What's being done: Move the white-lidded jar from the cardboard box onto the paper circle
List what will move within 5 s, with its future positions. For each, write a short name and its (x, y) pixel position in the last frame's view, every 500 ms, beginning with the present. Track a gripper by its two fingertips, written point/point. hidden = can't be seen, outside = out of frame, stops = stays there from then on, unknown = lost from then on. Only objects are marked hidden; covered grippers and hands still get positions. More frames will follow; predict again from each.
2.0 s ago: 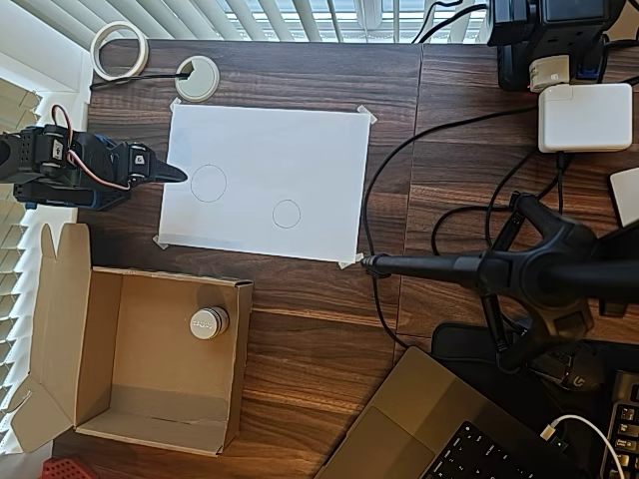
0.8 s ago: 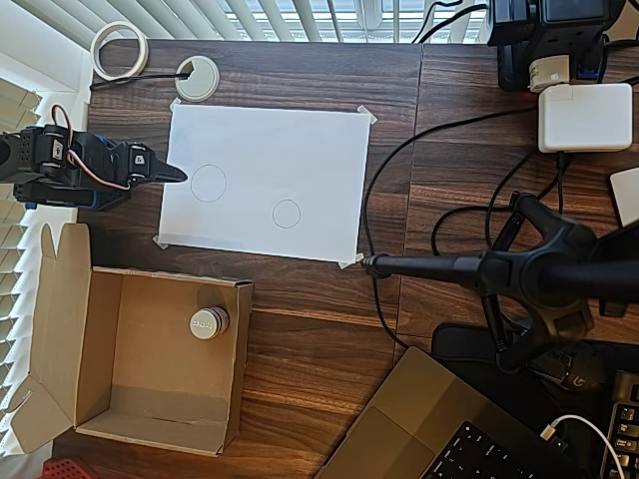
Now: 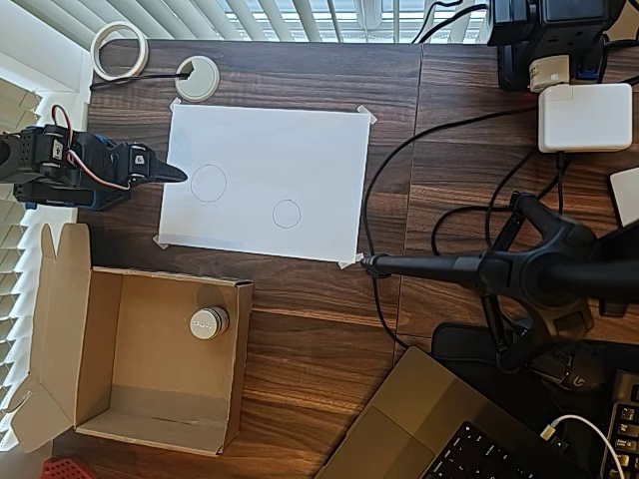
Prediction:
black robot gripper: (187, 178)/(182, 179) (187, 178)/(182, 179) (186, 178)/(177, 188) (184, 180)/(171, 200) (183, 181)/(166, 212) (200, 233)/(176, 262) (218, 285)/(186, 313) (232, 326)/(196, 354) (235, 327)/(201, 355) (236, 321)/(204, 351) (233, 312)/(202, 343)

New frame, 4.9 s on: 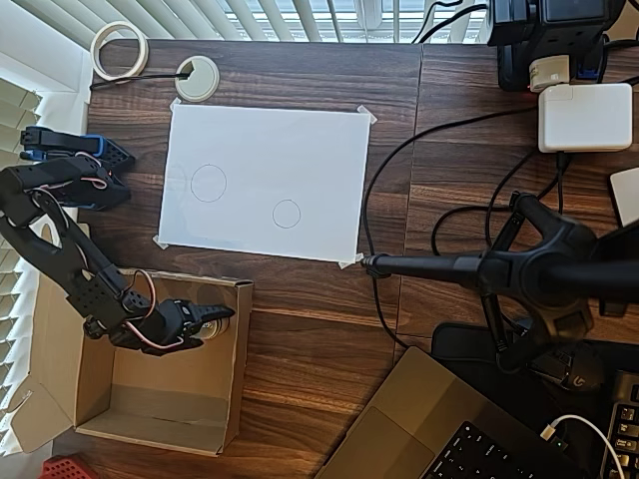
white-lidded jar: (209, 323) (209, 323) (209, 326) (200, 327) (176, 315) (213, 255) (258, 215) (273, 212) (281, 209) stops
black robot gripper: (234, 312)/(203, 343) (231, 312)/(200, 341) (228, 314)/(196, 341) (220, 315)/(188, 343) (199, 303)/(171, 334) (231, 239)/(214, 275) (268, 197)/(262, 234) (283, 195)/(277, 231) (289, 192)/(286, 227) stops

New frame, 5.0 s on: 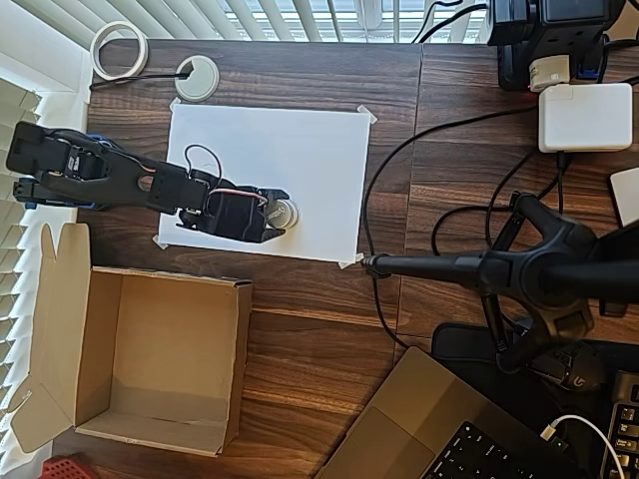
black robot gripper: (290, 197)/(285, 232) (288, 188)/(285, 232) (288, 180)/(286, 234) (284, 155)/(278, 220) (235, 133)/(227, 183) (205, 154)/(187, 174) (191, 170)/(181, 175) (187, 175)/(182, 176) stops

